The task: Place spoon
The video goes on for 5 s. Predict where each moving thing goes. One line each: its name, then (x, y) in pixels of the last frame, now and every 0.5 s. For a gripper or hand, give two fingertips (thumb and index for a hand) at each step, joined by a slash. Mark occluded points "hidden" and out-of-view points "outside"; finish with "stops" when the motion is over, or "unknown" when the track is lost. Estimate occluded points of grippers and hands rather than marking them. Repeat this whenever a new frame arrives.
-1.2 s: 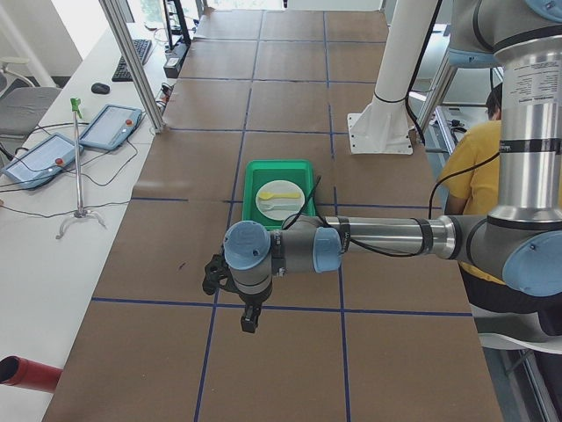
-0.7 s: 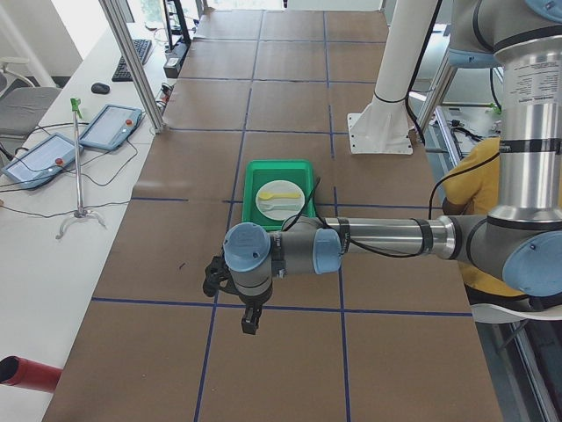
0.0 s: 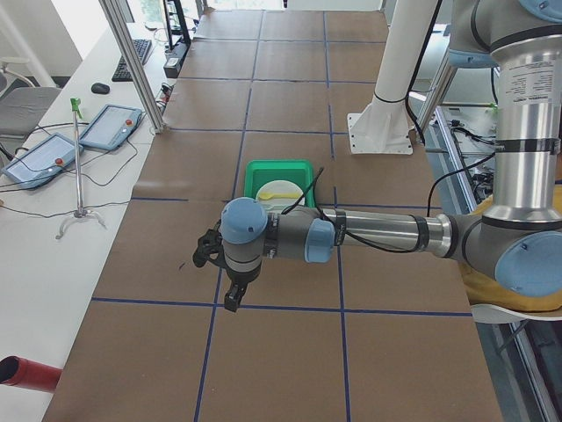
yellow plastic spoon: (278, 196) (278, 196) (278, 196) (278, 196) (278, 196) (278, 196) (278, 196) (278, 192) (277, 183) (276, 173) (275, 168)
seated person's hand: outside outside outside (511, 204)/(508, 208) (542, 223)/(546, 233) (513, 222)/(513, 228) (484, 220)/(479, 223) (468, 220)/(460, 221) outside outside outside
robot's left gripper: (237, 304)/(251, 274) (240, 249)/(250, 224) (254, 219)/(260, 197) (265, 205)/(268, 185) (271, 203)/(272, 184) (275, 202)/(276, 186) (278, 200)/(278, 190) (279, 200)/(279, 191) (279, 196)/(279, 193) (278, 185)/(279, 182) (275, 169)/(275, 166)

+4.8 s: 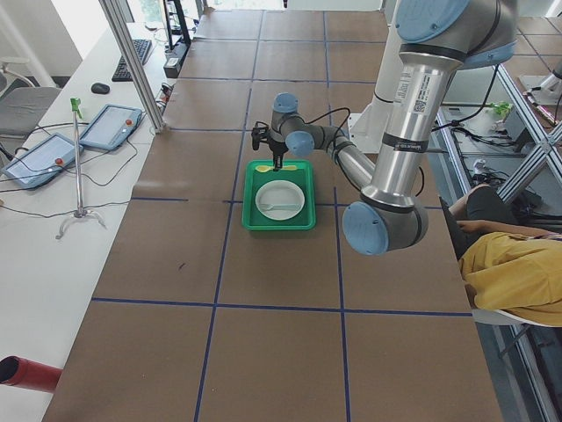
robot's left gripper: (276, 172)/(276, 169) (277, 171)/(277, 168) (277, 173)/(277, 170) (278, 176)/(278, 173) (277, 173)/(277, 166) (262, 175)/(264, 157) (237, 217)/(247, 198) (233, 285)/(245, 258) (263, 318)/(270, 285) stops

